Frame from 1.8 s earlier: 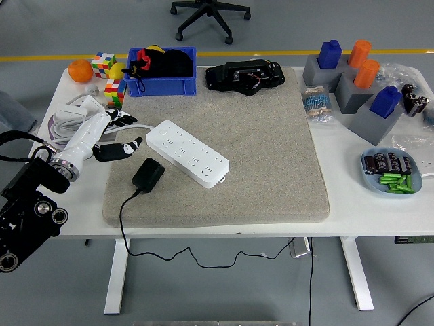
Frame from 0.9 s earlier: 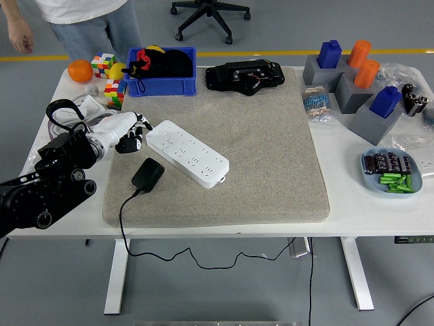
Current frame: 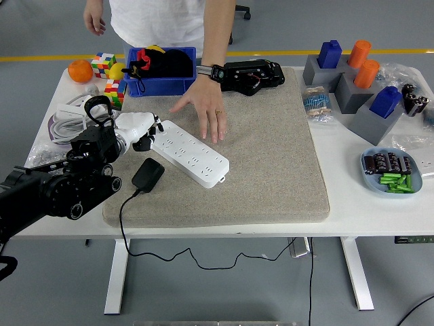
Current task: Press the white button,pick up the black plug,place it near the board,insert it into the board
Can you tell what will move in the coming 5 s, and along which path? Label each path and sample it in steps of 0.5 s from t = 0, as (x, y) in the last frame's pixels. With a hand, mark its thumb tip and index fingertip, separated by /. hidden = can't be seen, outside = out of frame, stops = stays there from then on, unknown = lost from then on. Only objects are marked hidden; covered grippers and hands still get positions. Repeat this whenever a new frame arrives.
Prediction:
black plug: (148, 175) (148, 175) (148, 175) (148, 175) (148, 175) (148, 175) (147, 174) (147, 174) (148, 175) (150, 162) (160, 145)
robot hand: (154, 128)/(163, 131) (156, 132)/(164, 134) (153, 124)/(164, 125) (160, 137)/(161, 123) (172, 170)/(154, 130) (165, 185)/(150, 139) (159, 186)/(151, 147) (156, 185)/(153, 153) (156, 186)/(153, 157) (159, 173)/(156, 145) (168, 156)/(166, 128)
human hand on the left: (98, 30)/(104, 31) (137, 20)/(136, 26) (144, 30)/(143, 35) (148, 36)/(146, 41) stops
human hand on the right: (171, 111)/(203, 138) (170, 122)/(207, 147) stops

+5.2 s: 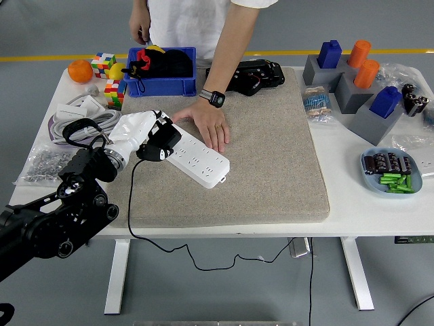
black plug: (165, 139) (163, 144) (160, 145) (157, 145) (159, 146) (160, 147) (160, 147) (160, 147) (160, 147) (163, 145) (167, 142)
robot hand: (172, 151)/(171, 123) (171, 155)/(170, 127) (168, 156)/(168, 129) (165, 156)/(165, 129) (167, 157)/(167, 130) (169, 160)/(168, 130) (170, 162)/(168, 122) (176, 163)/(164, 116) (170, 179)/(155, 139) (174, 177)/(160, 139) (179, 173)/(166, 137)

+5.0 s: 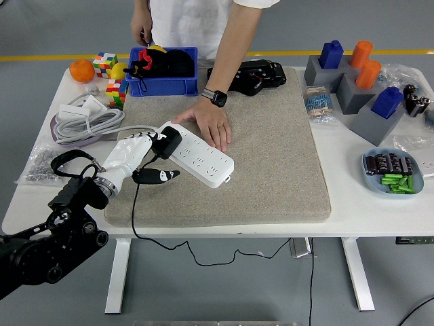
robot hand: (179, 173)/(166, 137) (182, 168)/(170, 134) (183, 168)/(170, 134) (161, 156)/(154, 124) (133, 147)/(118, 121) (108, 145)/(87, 122) (90, 140)/(67, 118) (67, 130)/(41, 110) (60, 129)/(33, 111) (55, 126)/(28, 109) (52, 124)/(25, 108)
human hand on the left: (149, 41)/(147, 46) (149, 42)/(147, 46) (148, 42)/(147, 47) (147, 43)/(145, 47) (130, 42)/(130, 47) (92, 15)/(98, 16) (111, 5)/(117, 1) outside outside outside outside
human hand on the right: (172, 122)/(214, 147) (172, 122)/(214, 147) (172, 122)/(213, 147) (170, 122)/(212, 147) (174, 120)/(215, 148) (210, 84)/(228, 101) outside outside outside outside outside

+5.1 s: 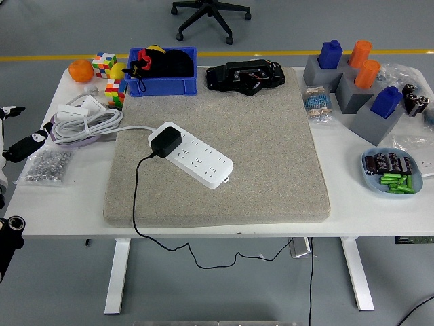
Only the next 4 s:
robot hand: (52, 124)/(25, 108) (51, 126)/(26, 111) (53, 130)/(29, 115) (54, 132)/(30, 117) (54, 133)/(30, 118) (54, 134)/(31, 119) (54, 132)/(31, 117) (54, 129)/(31, 114) (54, 127)/(31, 111)

